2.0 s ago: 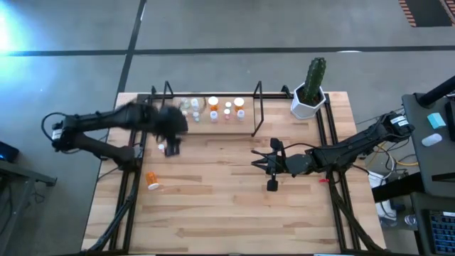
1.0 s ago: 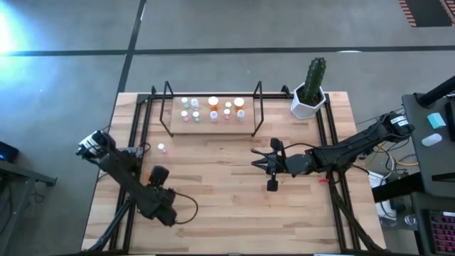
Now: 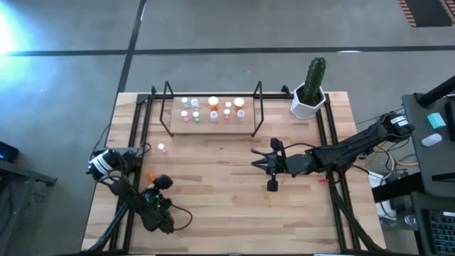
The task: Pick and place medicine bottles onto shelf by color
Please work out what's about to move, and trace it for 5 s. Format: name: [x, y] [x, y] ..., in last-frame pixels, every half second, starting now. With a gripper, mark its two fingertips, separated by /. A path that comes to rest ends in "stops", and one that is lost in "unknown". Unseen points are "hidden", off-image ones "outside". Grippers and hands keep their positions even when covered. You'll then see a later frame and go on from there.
orange pill bottle with white cap: [152, 181] [149, 178] hidden [203, 127] [206, 124] [208, 125] [208, 124] stops
robot's left gripper: [155, 180]/[147, 188] [152, 179]/[146, 185] [170, 178]/[167, 185] [202, 133]/[206, 141] [205, 118]/[210, 124] [205, 122]/[210, 127] [205, 120]/[210, 126] [204, 118]/[210, 125] [203, 115]/[209, 123] [193, 124]/[196, 133] [165, 146]/[165, 148]

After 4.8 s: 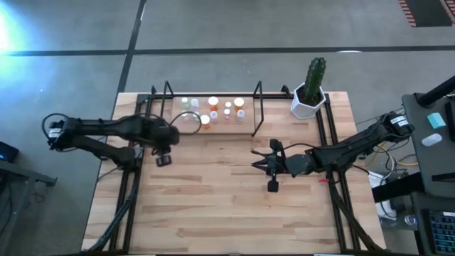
robot's left gripper: [171, 143]/[172, 147] [163, 147]/[164, 153] [162, 144]/[162, 154] [163, 141]/[163, 150] [162, 142]/[162, 151] [162, 146]/[162, 150] [182, 130]/[181, 134] [200, 102]/[199, 106] [199, 98]/[198, 102] [202, 101]/[202, 105] [204, 103]/[204, 107]

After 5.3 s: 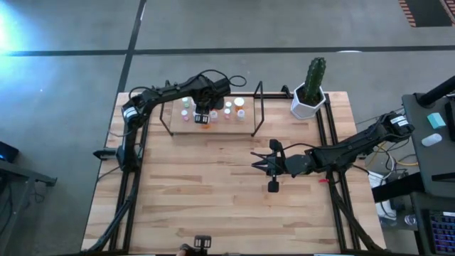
robot's left gripper: [203, 105]/[203, 109] [204, 105]/[203, 109] [204, 105]/[203, 110] [204, 105]/[203, 112] [201, 98]/[200, 105] [198, 115]/[198, 118] [192, 136]/[192, 136] [184, 143]/[184, 143] [179, 140]/[179, 140] stops
robot's right gripper: [252, 165]/[252, 165] [252, 165]/[252, 165] [252, 165]/[252, 165] [252, 165]/[252, 165] [252, 165]/[252, 165] [253, 167]/[253, 167] [274, 159]/[274, 159] [286, 150]/[286, 150] [290, 144]/[290, 144] [288, 136]/[288, 136] [290, 128]/[290, 128]

